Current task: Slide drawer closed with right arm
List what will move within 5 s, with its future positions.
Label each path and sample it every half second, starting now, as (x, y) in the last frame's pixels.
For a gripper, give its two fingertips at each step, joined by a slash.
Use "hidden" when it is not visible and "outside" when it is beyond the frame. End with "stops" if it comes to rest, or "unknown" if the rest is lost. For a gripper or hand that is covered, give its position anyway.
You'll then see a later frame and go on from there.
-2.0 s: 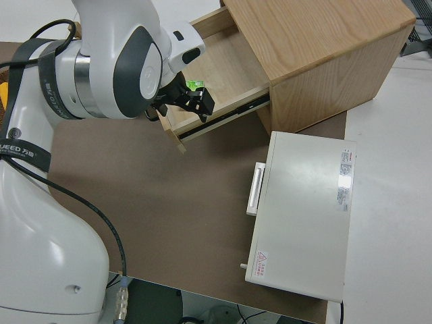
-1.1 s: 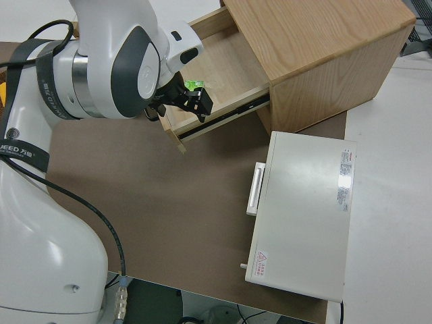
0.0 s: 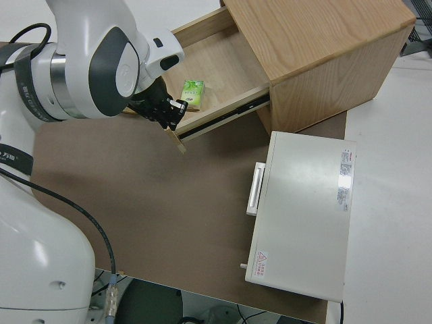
robot's right gripper: (175, 128)/(167, 127) (152, 130)/(151, 130) (128, 135)/(128, 135) (120, 142)/(120, 142) (123, 138)/(123, 138) (128, 139)/(128, 139) (134, 141)/(134, 140) (143, 137)/(143, 137) (143, 128)/(143, 128) (144, 126)/(144, 126) (146, 121)/(146, 121)

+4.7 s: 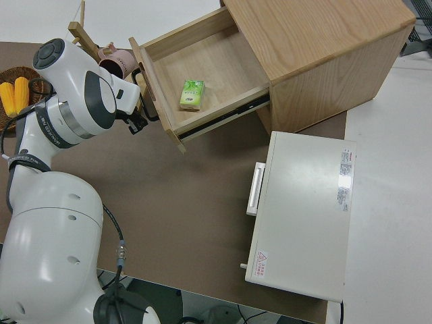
wooden drawer with black handle: (200, 78) (202, 77) (213, 72) (225, 66) (238, 60) (252, 53) (264, 48) (272, 43) (281, 39) stops
small green tissue pack: (192, 95) (195, 93) (206, 88) (220, 82) (234, 75) (249, 69) hidden hidden hidden hidden hidden
robot's right gripper: (145, 126)/(145, 125) (149, 117)/(149, 116) (158, 110)/(158, 110) (171, 106)/(171, 106) (190, 101)/(190, 101) (208, 97)/(208, 96) (223, 93)/(223, 93) (239, 91)/(239, 91) (245, 91)/(245, 90) stops

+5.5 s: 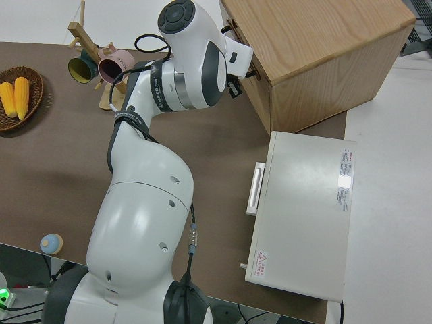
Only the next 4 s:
robot's right gripper: (238, 86)/(238, 85) (210, 90)/(210, 90) (193, 100)/(193, 99) (178, 104)/(178, 104) (181, 111)/(162, 107) (181, 108)/(145, 106) (182, 109)/(145, 108) (185, 112)/(148, 111) (190, 114)/(152, 113)

